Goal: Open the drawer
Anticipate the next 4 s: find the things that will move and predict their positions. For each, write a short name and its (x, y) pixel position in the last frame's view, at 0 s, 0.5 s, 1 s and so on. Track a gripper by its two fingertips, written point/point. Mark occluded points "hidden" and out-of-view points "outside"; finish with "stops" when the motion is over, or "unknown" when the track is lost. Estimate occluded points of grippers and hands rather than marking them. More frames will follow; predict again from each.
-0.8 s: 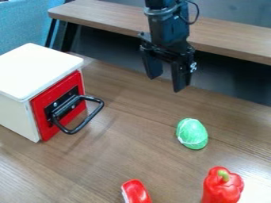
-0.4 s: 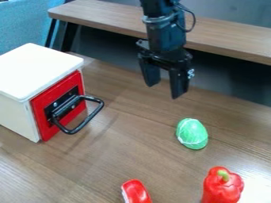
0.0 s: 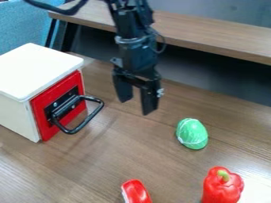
red-fronted wooden drawer with black handle: (41, 97) (41, 97) (41, 97) (41, 97) (43, 97) (49, 100) (67, 108) (79, 114) (82, 116)
black robot gripper: (127, 100)/(148, 113) (98, 108)/(117, 120) (79, 106)/(100, 120) (76, 117)/(97, 131) (80, 126)/(101, 139) (97, 132)/(116, 146) (119, 140)/(137, 156) (133, 149)/(150, 166) (135, 146)/(154, 164)

